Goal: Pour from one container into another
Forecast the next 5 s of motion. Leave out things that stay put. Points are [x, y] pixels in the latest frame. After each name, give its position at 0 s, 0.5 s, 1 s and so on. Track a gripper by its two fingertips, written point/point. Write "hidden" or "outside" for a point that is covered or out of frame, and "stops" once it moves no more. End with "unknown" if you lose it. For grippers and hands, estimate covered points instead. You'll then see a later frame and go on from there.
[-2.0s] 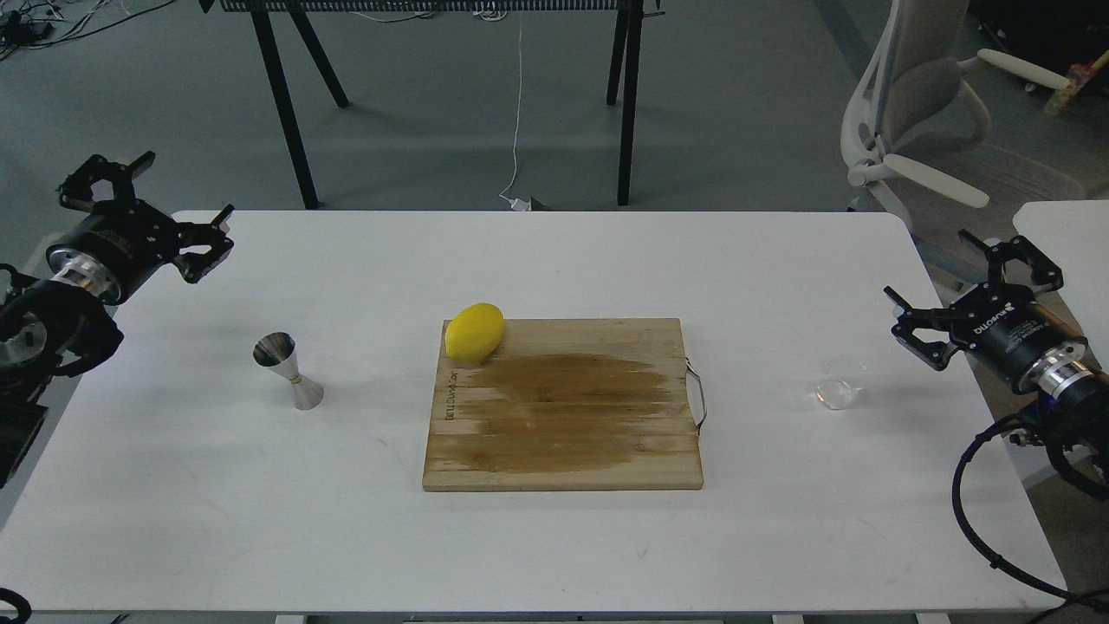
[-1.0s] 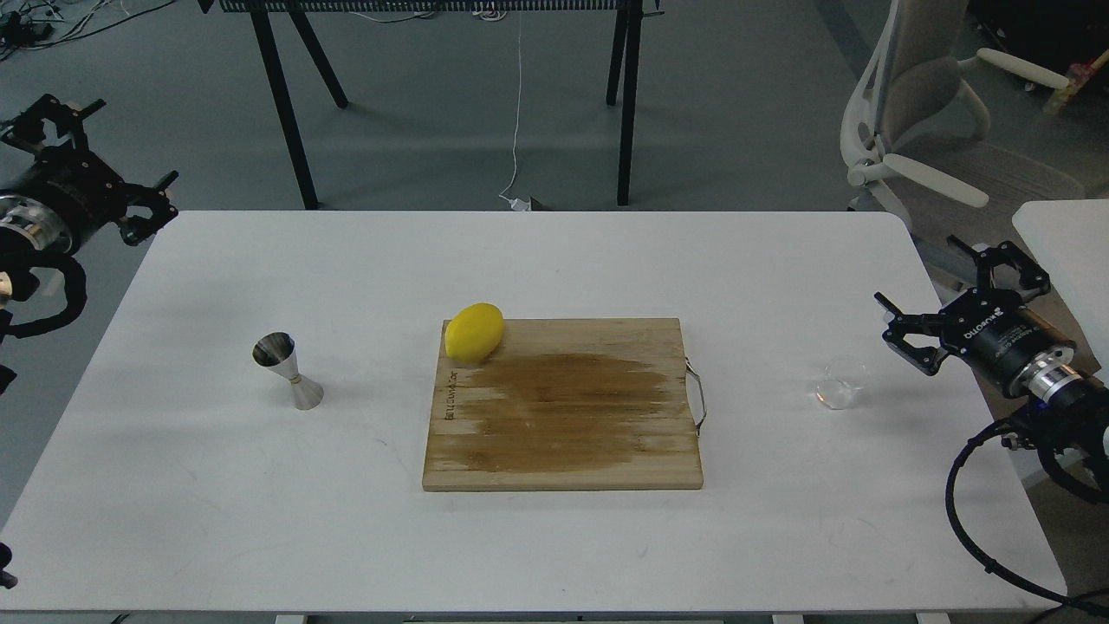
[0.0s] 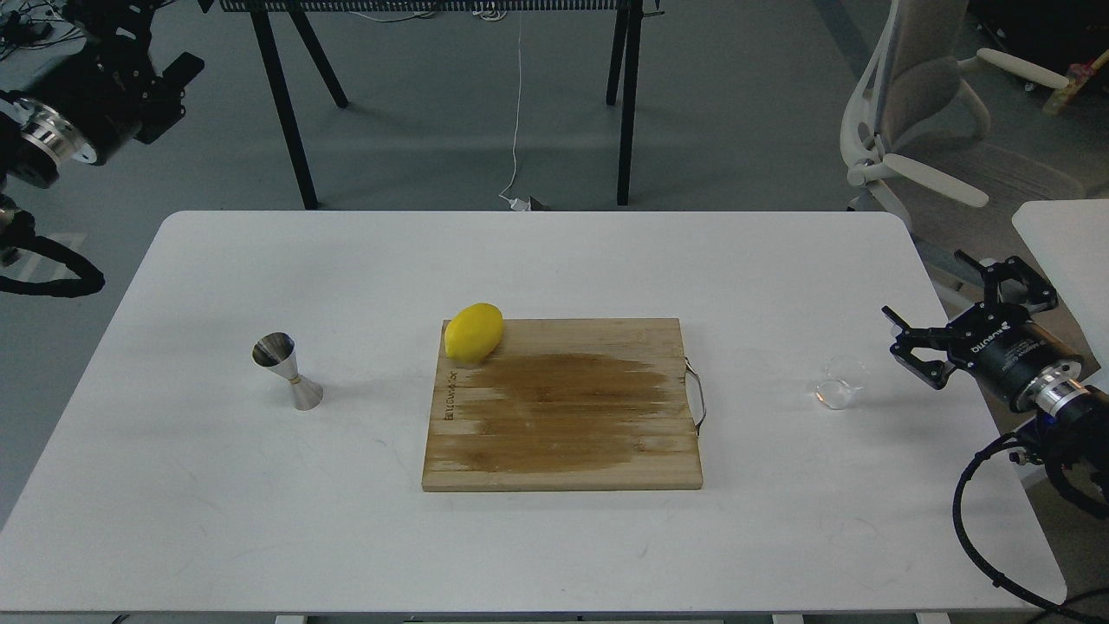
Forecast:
steel jigger: [288, 371] [288, 371] [288, 371] [288, 371] [288, 371] [288, 371] [288, 371] [288, 371] [288, 351] [390, 225] [507, 280]
robot's left gripper: outside/[191, 57] [258, 102]/[219, 130] [210, 246]/[149, 236] [235, 399]/[177, 389] [279, 414]/[225, 408] [305, 390]/[252, 386] [324, 373]/[271, 370] [329, 362]/[296, 359] [317, 343]/[312, 343] [435, 217]/[430, 216] [640, 349]/[636, 345]
robot's right gripper: [958, 255]/[891, 305] [966, 260]/[898, 309] [965, 283]/[898, 330] [966, 289]/[899, 336] [969, 296]/[903, 342] [973, 295]/[906, 341] [976, 294]/[909, 341] [978, 297]/[911, 343] [984, 301]/[916, 347] [988, 301]/[920, 346] [1001, 304]/[932, 350]

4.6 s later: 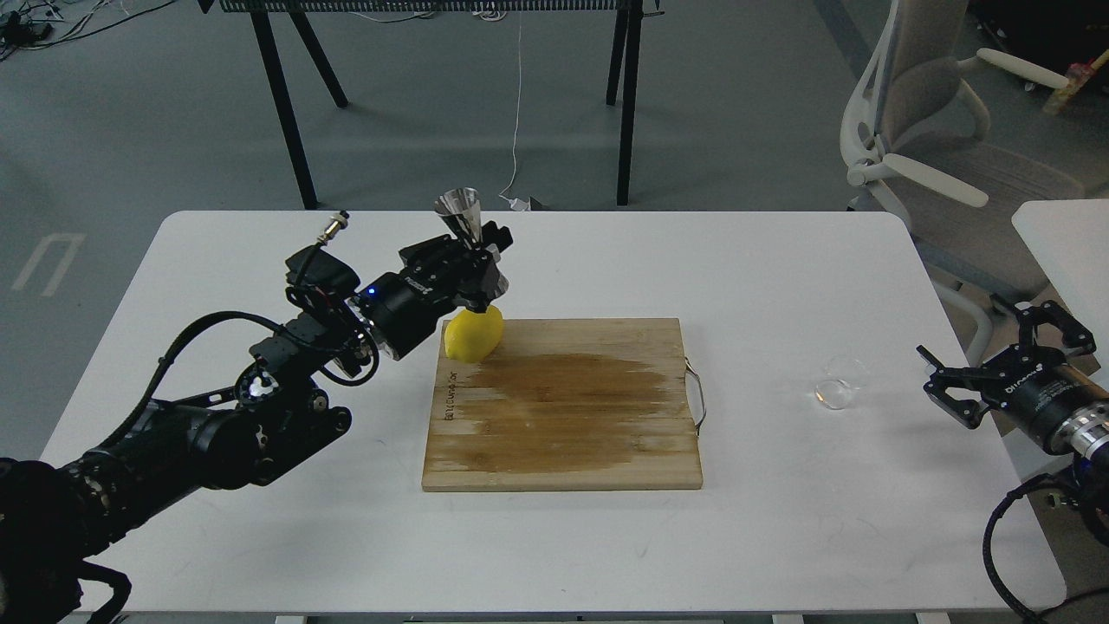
steel jigger: [473, 241] [522, 296] [570, 351] [572, 375] [571, 391] stops
robot's left gripper: [520, 242]/[515, 240] [640, 357]/[636, 353] [607, 367]/[597, 358] [607, 378]/[591, 363] [613, 404]/[572, 365] [611, 418]/[569, 378] [610, 425]/[568, 386] [604, 425]/[562, 387] [578, 428]/[536, 391] [500, 378]/[458, 350] [387, 271]/[361, 297]
robot's right gripper: [997, 300]/[928, 346] [1002, 304]/[933, 350] [1004, 311]/[936, 357] [1004, 312]/[935, 357] [1004, 315]/[935, 361] [1004, 319]/[935, 364] [1002, 320]/[934, 365] [1001, 324]/[933, 369] [1002, 324]/[934, 369] [1012, 319]/[942, 364] [1025, 294]/[947, 332]

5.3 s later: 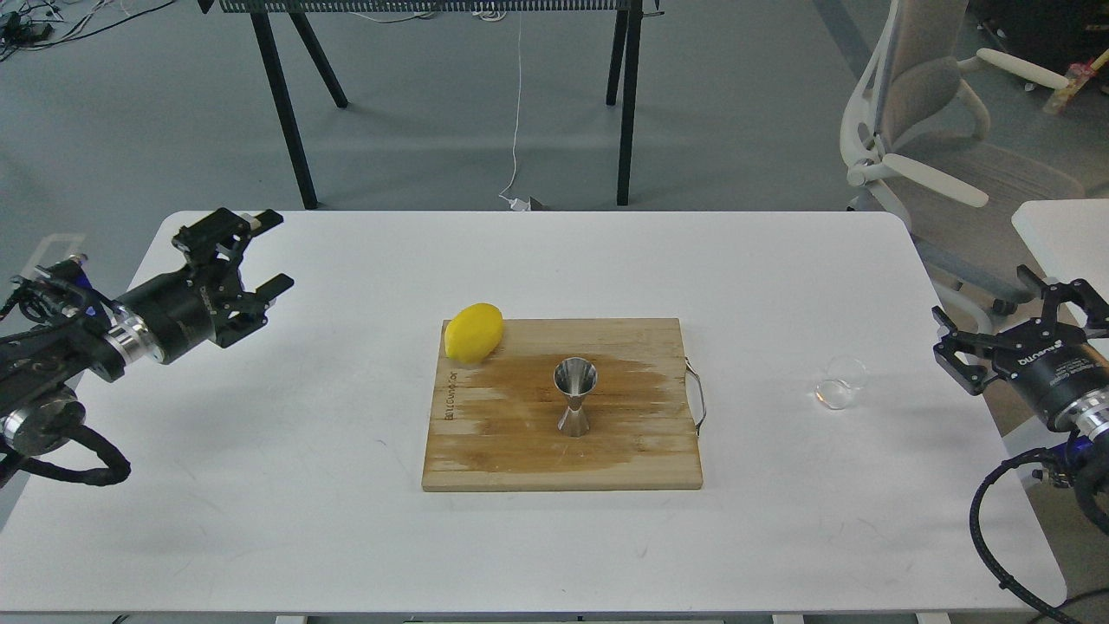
small clear glass cup: [839, 385] [839, 385] [839, 385] [839, 385] [839, 385] [839, 385] [839, 385] [840, 385] [835, 358] [716, 234] [611, 294]
robot's left gripper: [280, 221]/[290, 280] [102, 183]/[157, 243] [118, 202]/[170, 260] [122, 217]/[172, 275] [124, 222]/[174, 279] [121, 230]/[170, 286] [124, 237]/[171, 293] [118, 242]/[166, 297] [119, 246]/[166, 301] [120, 245]/[167, 301] [159, 245]/[204, 299]
robot's right gripper: [1022, 271]/[942, 307] [1006, 354]/[930, 381] [978, 408]/[908, 425] [924, 421]/[860, 432] [903, 396]/[840, 406] [876, 387]/[815, 397] [856, 381]/[816, 387] [843, 381]/[828, 383] [832, 353]/[823, 355] [707, 210]/[698, 220] [601, 274]/[599, 287]

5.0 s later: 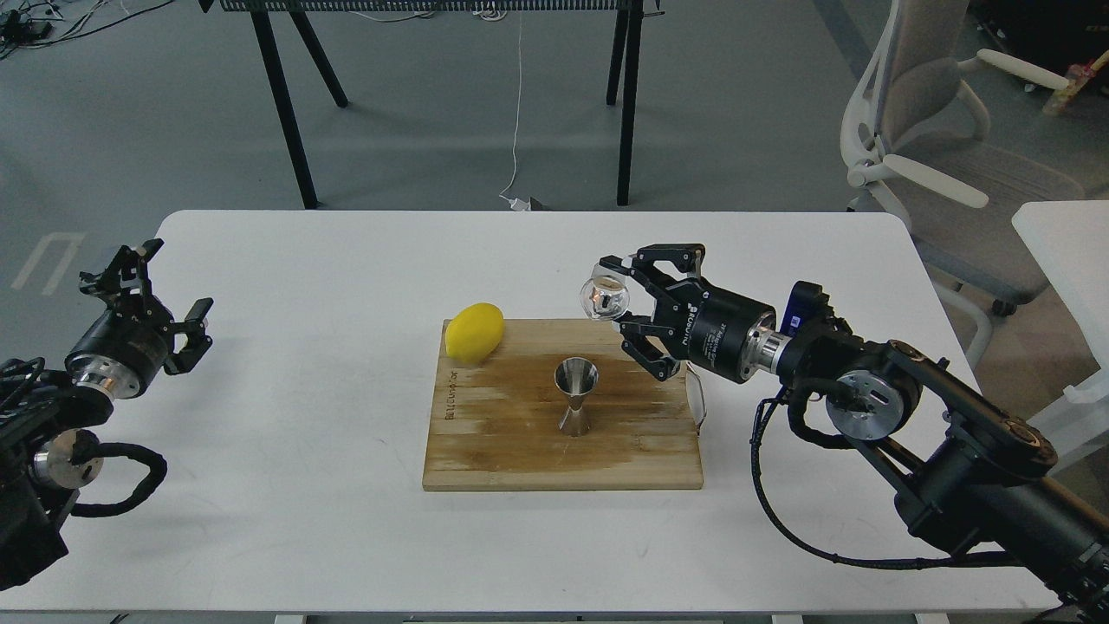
small clear glass cup: [608, 296] [586, 314] [580, 329] [577, 331] [568, 336] [580, 340] [579, 341] [577, 343] [579, 342] [579, 341] [597, 265]
robot's right gripper: [601, 275]/[599, 287] [578, 293]/[579, 305] [573, 310]/[575, 321] [569, 311]/[572, 322] [557, 314]/[562, 325] [569, 318]/[574, 328] [568, 319]/[573, 329] [565, 321]/[572, 330] [565, 318]/[572, 327] [565, 318]/[572, 327] [561, 246]/[562, 259]

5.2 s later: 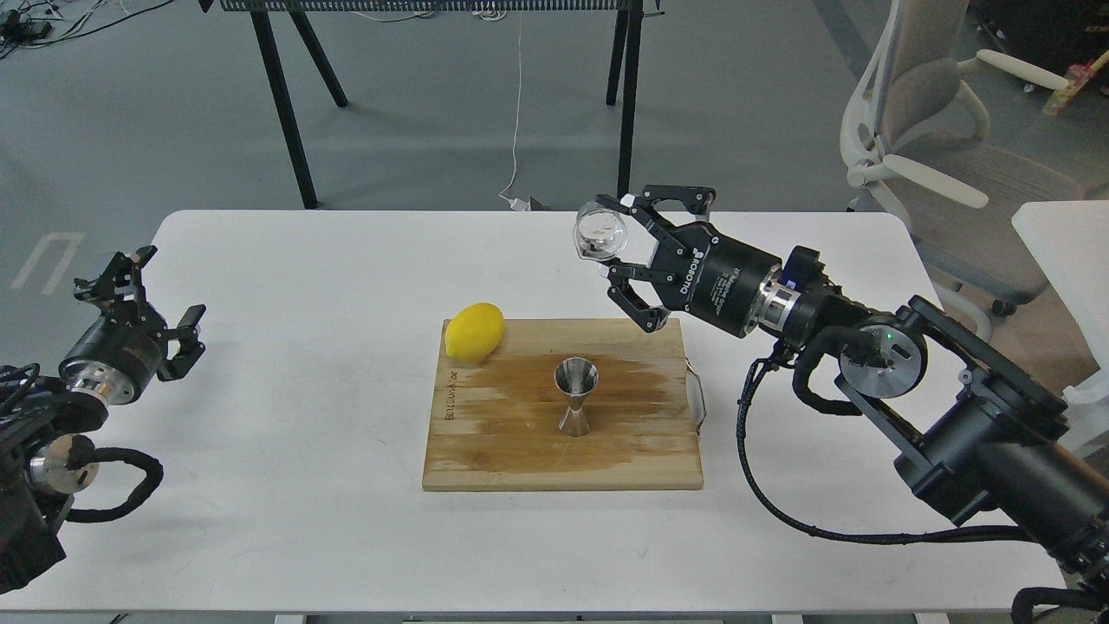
small clear glass cup: [605, 232] [830, 284] [851, 356] [846, 392] [834, 397] stops
robot's right gripper: [589, 216]/[585, 229] [814, 264]/[803, 267] [857, 366]/[846, 367] [852, 385]/[839, 386] [841, 390]/[815, 393] [856, 392]/[804, 398] [863, 394]/[800, 402] stops

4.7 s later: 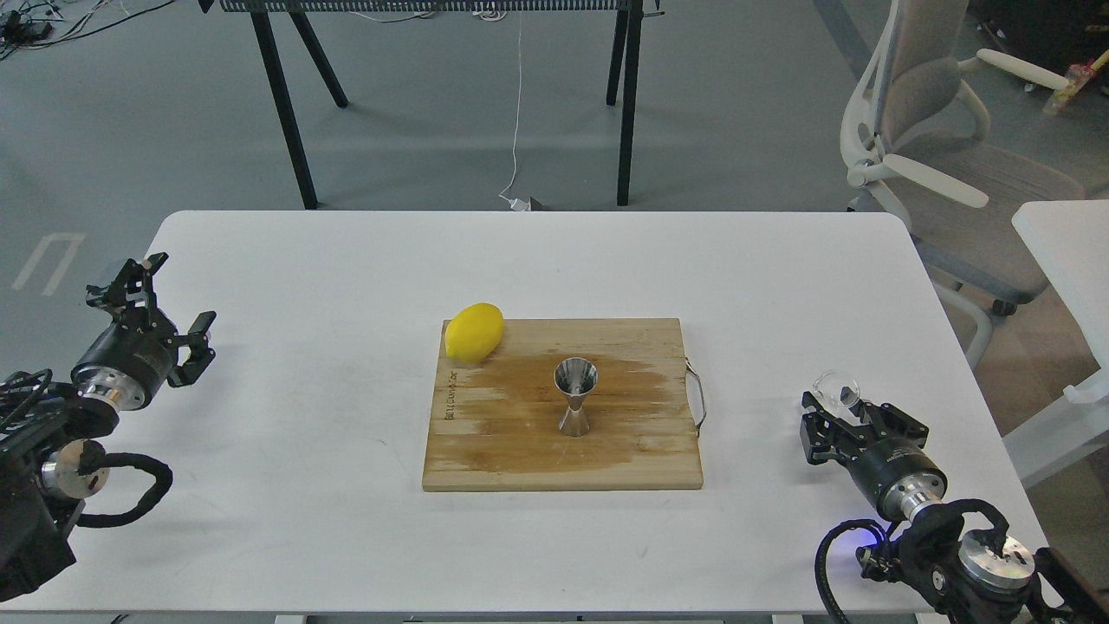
robot's right gripper: [865, 395]/[801, 402] [865, 395]/[801, 403] [865, 393]/[801, 400] [832, 390]/[823, 391] [837, 390]/[804, 395] [856, 396]/[793, 405] [858, 393]/[792, 402] [858, 394]/[793, 403] [858, 393]/[792, 402] [860, 385]/[794, 394] [923, 313]/[847, 335]

